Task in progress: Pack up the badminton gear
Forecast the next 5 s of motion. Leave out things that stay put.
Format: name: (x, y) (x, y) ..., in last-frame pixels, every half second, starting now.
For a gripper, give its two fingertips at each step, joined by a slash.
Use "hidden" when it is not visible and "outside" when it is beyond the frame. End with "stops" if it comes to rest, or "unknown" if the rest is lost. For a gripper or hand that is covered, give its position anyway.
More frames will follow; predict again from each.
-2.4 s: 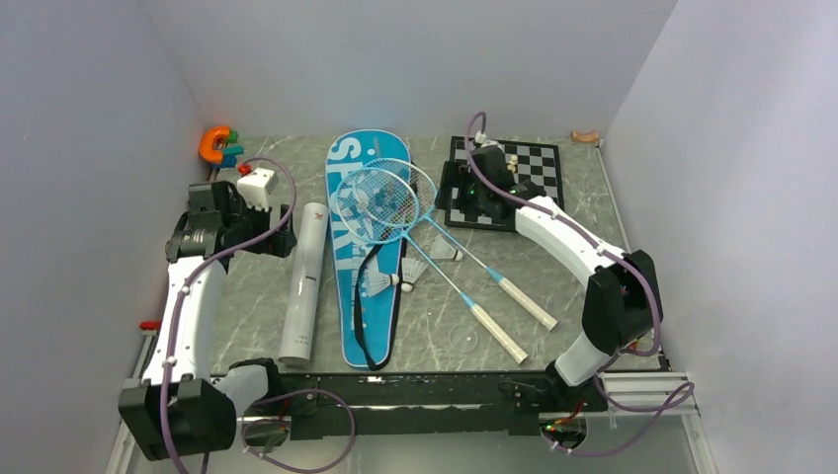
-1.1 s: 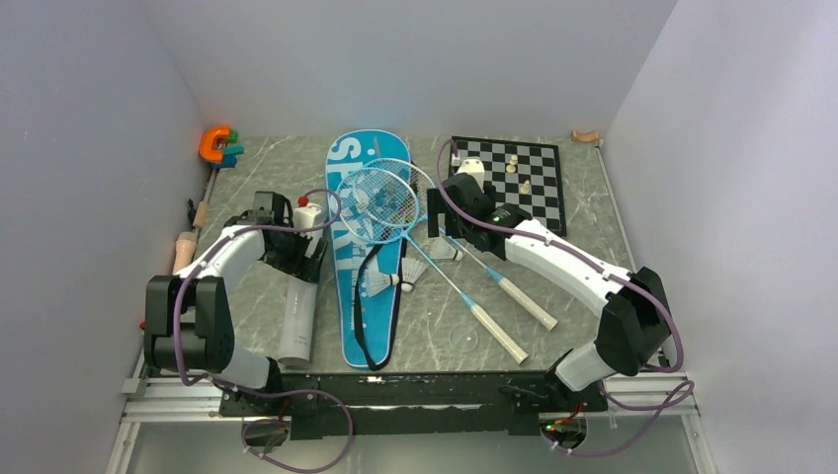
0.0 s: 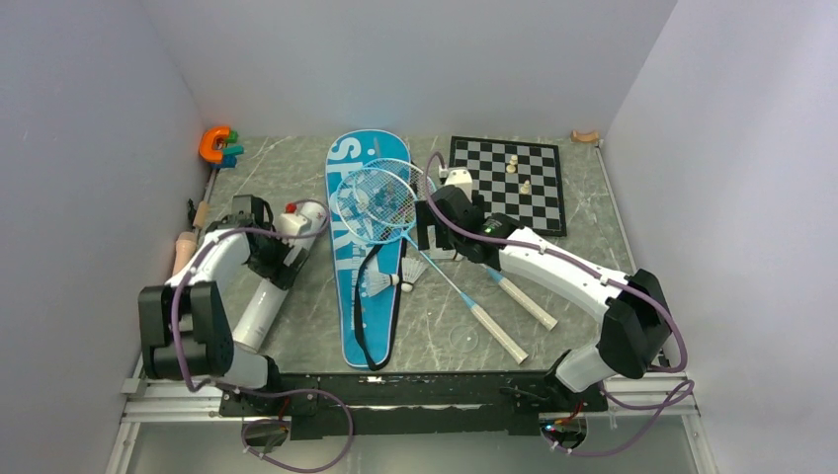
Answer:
white shuttlecock tube: (278, 279) (278, 279) (278, 279) (265, 290) (262, 294) (262, 295) (276, 299) (273, 296) (278, 296) (278, 291) (278, 286)
white shuttlecock: (380, 282) (380, 282) (380, 282) (380, 282) (380, 282) hidden (411, 237) stops
robot's left gripper: (264, 267)/(292, 285) (275, 254)/(300, 270) (276, 270)/(293, 283) (261, 278)/(280, 296) (257, 284)/(277, 301) (259, 284)/(279, 301) (272, 270)/(291, 295) (274, 263)/(293, 292) (280, 261)/(297, 287) (290, 277)/(304, 302) (294, 271)/(304, 291)
robot's right gripper: (425, 235)/(463, 230) (420, 240)/(458, 235) (394, 257)/(431, 246) (368, 275)/(401, 259) (368, 278)/(392, 265) (382, 271)/(383, 270) (409, 231)/(409, 231) (425, 226)/(425, 226) stops

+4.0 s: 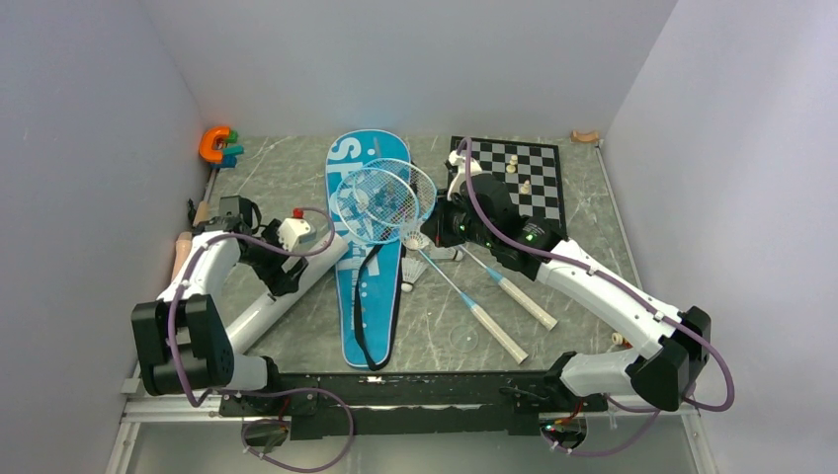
white shuttlecock tube: (279, 296) (278, 291) (278, 285) (286, 282) (296, 279) (296, 279) (297, 279) (297, 279) (297, 279) (297, 291) (296, 296)
white shuttlecock: (418, 238) (415, 237) (412, 235) (400, 228) (384, 221) (351, 237) (347, 240) (344, 241) hidden hidden hidden
robot's left gripper: (281, 262)/(298, 289) (291, 278)/(305, 302) (293, 269)/(303, 290) (296, 261)/(305, 289) (305, 265)/(313, 293) (306, 265)/(314, 293) (306, 266)/(314, 293) (306, 266)/(315, 293) (308, 267)/(317, 293) (306, 275)/(316, 300) (306, 279)/(316, 304)
robot's right gripper: (423, 227)/(423, 227) (420, 229)/(420, 229) (420, 223)/(420, 223) (402, 215)/(402, 215) (389, 209)/(389, 209) (360, 223)/(360, 223) (360, 223)/(368, 221) (358, 234)/(370, 230) (351, 240)/(376, 231) (401, 260)/(435, 254) (403, 248)/(433, 243)

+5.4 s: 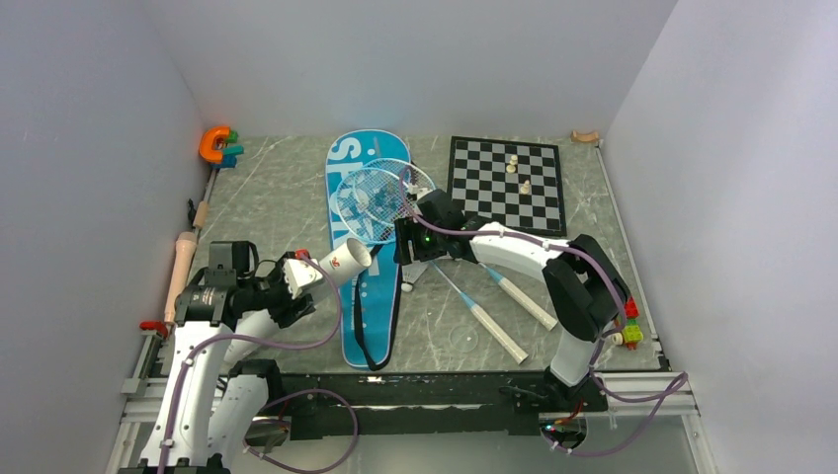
white shuttlecock: (411, 274) (414, 281) (408, 257) (403, 233) (395, 216) (376, 242) (363, 259) (362, 260) (359, 259) hidden hidden
robot's right gripper: (396, 259)/(418, 254) (408, 275)/(419, 272) (415, 277)/(418, 277) (414, 260)/(414, 260) (397, 218)/(397, 218) (376, 244)/(376, 244) (355, 258)/(359, 256) (387, 231)/(398, 228) (369, 256)/(391, 248) (349, 268)/(372, 259) (386, 220)/(412, 214)

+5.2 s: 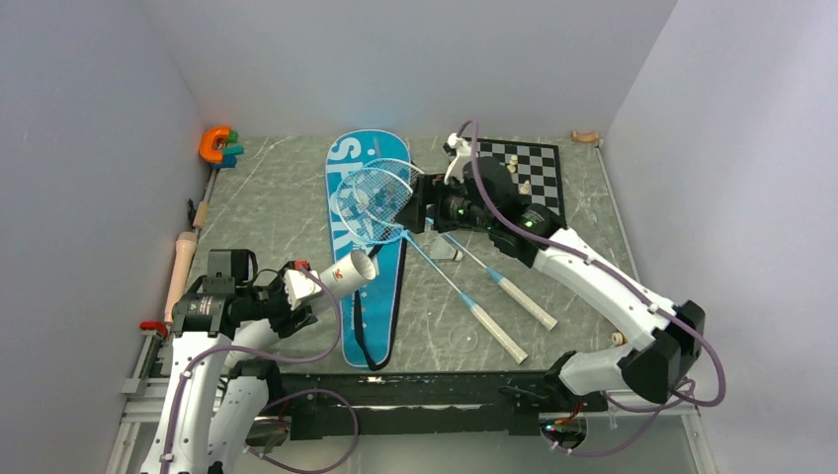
white shuttlecock: (445, 250) (445, 250) (445, 250) (445, 250) (445, 246) (426, 233) (404, 238) (383, 250) (369, 259) (368, 259) hidden
robot's right gripper: (398, 217)/(425, 213) (433, 254)/(457, 251) (434, 245)/(457, 242) (438, 243)/(448, 242) (450, 239)/(450, 239) (437, 219)/(437, 219) (394, 228)/(394, 228) (369, 242)/(370, 242) (379, 252)/(389, 252) (370, 256)/(379, 254) (353, 271)/(368, 266)

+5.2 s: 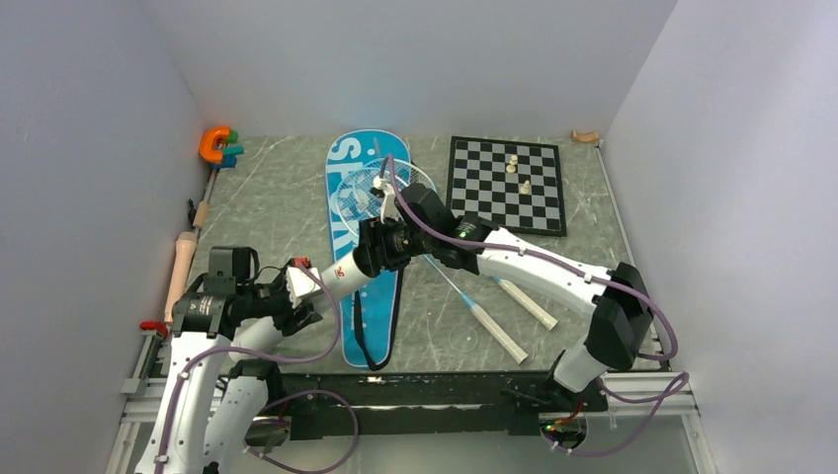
clear plastic tube lid: (463, 339) (463, 339) (463, 339) (463, 339) (463, 339) (461, 335) (437, 296) (402, 258) (381, 265) (373, 271) (372, 272)
robot's right gripper: (349, 273)/(367, 267) (398, 225)/(421, 221) (463, 316)/(482, 316) (470, 331)/(485, 332) (470, 337)/(482, 337) (472, 334)/(472, 334) (451, 274)/(451, 274) (411, 253)/(411, 253) (388, 261)/(388, 261) (383, 267)/(383, 267) (374, 273)/(385, 269)

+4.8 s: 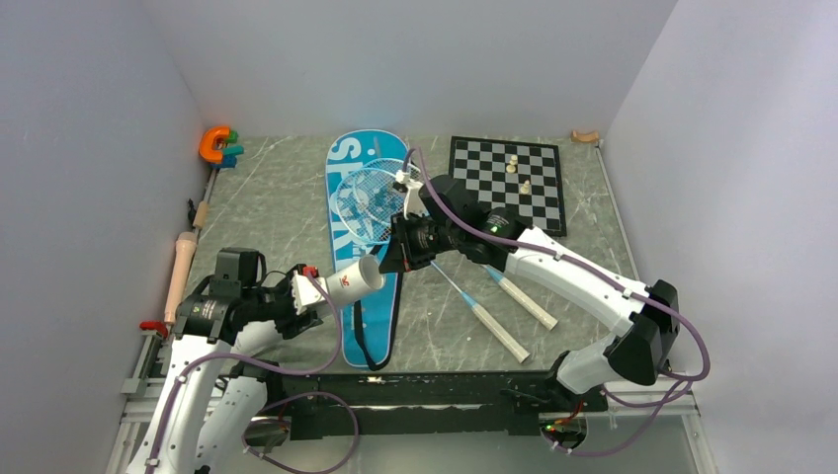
white shuttlecock tube: (305, 309) (305, 309) (305, 309) (305, 309) (304, 309) (305, 307) (276, 279) (265, 265) (261, 266) stops
clear plastic tube lid: (372, 272) (372, 271) (372, 271) (372, 271) (369, 272) (370, 269) (331, 216) (295, 191) (285, 194) hidden hidden
robot's left gripper: (318, 293)/(324, 320) (317, 294)/(323, 320) (318, 294)/(324, 321) (317, 294)/(324, 321) (314, 297)/(320, 323) (318, 293)/(324, 319) (288, 259)/(305, 275) (264, 245)/(285, 251) (255, 246)/(287, 251) (295, 215)/(326, 232) (329, 237)/(355, 253)
robot's right gripper: (380, 269)/(381, 269) (375, 274)/(387, 269) (371, 261)/(383, 256) (369, 266)/(377, 263) (362, 273)/(369, 270) (381, 257)/(396, 255) (418, 212)/(448, 213) (430, 244)/(461, 246) (423, 247)/(455, 248) (415, 247)/(441, 242) (422, 251)/(430, 249)

